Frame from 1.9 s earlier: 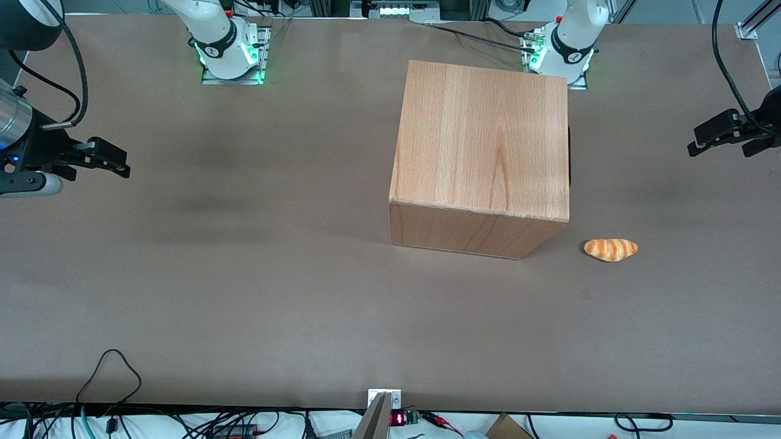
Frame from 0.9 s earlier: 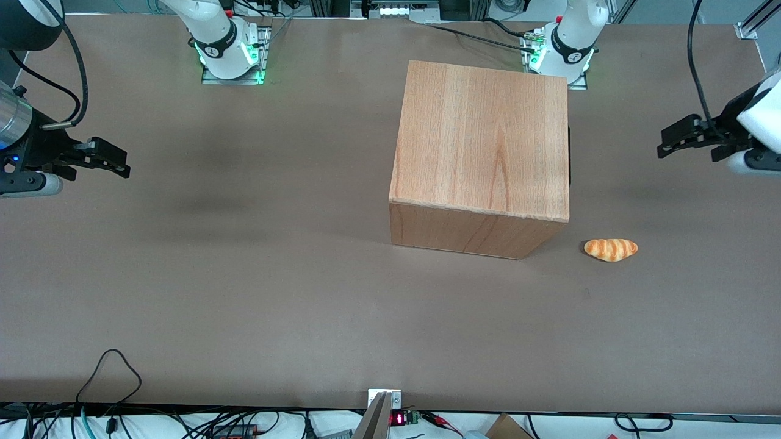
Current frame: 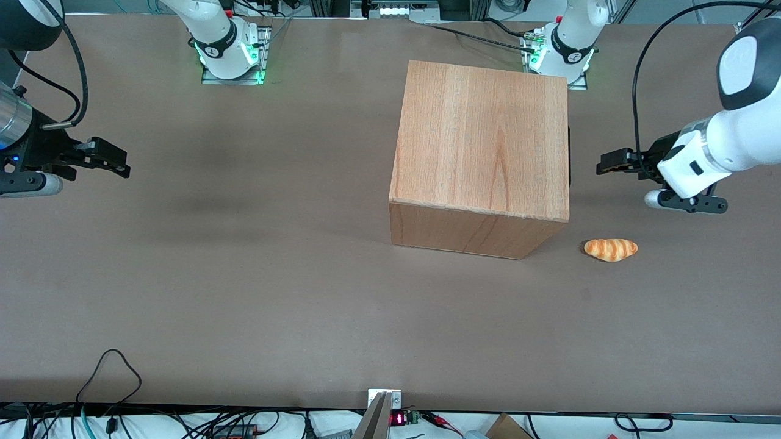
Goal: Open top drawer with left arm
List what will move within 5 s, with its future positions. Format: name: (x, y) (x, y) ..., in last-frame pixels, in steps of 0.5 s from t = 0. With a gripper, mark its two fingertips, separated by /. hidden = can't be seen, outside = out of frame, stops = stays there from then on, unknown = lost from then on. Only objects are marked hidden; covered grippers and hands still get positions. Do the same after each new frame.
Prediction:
wooden top drawer with black handle: (499, 165) (499, 165) (499, 165) (499, 165) (499, 165) (499, 165) (500, 165) (501, 165) (510, 166) (524, 167) (544, 168)
right gripper: (598, 169)/(602, 160) (576, 174)/(580, 165) (571, 173)/(575, 163) (567, 173)/(572, 163) (566, 173)/(570, 165) (567, 172)/(570, 166) (567, 172)/(570, 167) (568, 172)/(571, 167) (575, 174)/(579, 169) (589, 176)/(593, 171) (609, 179)/(613, 174)

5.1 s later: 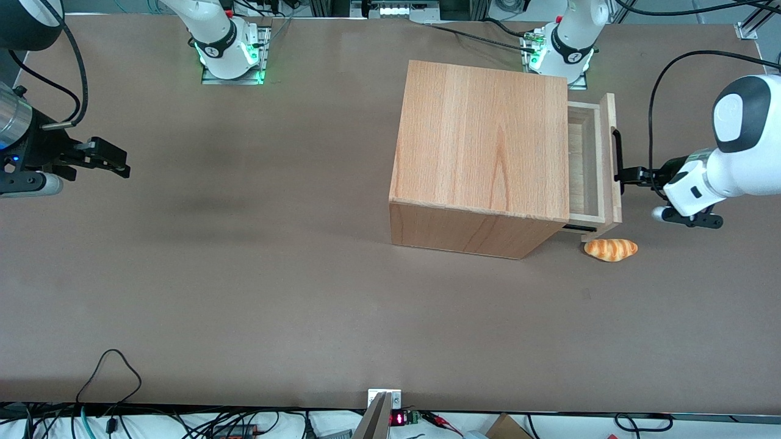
wooden top drawer with black handle: (549, 168) (564, 170) (578, 171) (590, 172) stops
right gripper: (615, 179)/(619, 174) (632, 181)/(635, 175) (647, 183)/(650, 177) (660, 185)/(664, 179) (674, 189)/(680, 181) (696, 183)/(703, 172) (701, 169)/(710, 155) (688, 156)/(695, 141) (696, 145)/(702, 128) (705, 134)/(712, 115) (703, 124)/(710, 104)

